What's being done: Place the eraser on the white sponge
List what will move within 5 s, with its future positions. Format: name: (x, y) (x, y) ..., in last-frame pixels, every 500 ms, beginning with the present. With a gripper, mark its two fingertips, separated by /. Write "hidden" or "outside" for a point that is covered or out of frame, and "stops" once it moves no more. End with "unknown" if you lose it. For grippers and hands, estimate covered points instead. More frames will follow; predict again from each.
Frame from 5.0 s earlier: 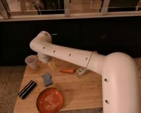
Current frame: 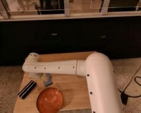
black eraser with white stripes: (27, 89) (28, 90) (28, 90) (29, 90) (30, 90) (30, 90) (31, 90) (31, 90) (32, 90) (32, 90) (33, 90)
robot gripper: (46, 81)/(48, 78) (45, 82)/(46, 79) (44, 83)/(45, 79) (43, 84)/(43, 80) (43, 85)/(42, 81) (42, 86)/(40, 82) (41, 86)/(39, 82) (40, 87)/(37, 83) (40, 88)/(36, 84) (39, 89)/(34, 85) (38, 90)/(33, 86)

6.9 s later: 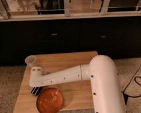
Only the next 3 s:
black eraser with white stripes: (39, 87) (41, 85) (42, 82) (43, 80) (43, 78) (44, 76) (45, 73)
robot gripper: (44, 86)/(39, 82) (46, 84)/(41, 80) (47, 82)/(42, 78) (48, 80)/(42, 76) (48, 77)/(43, 74) (49, 75)/(44, 71) (50, 73)/(45, 69)

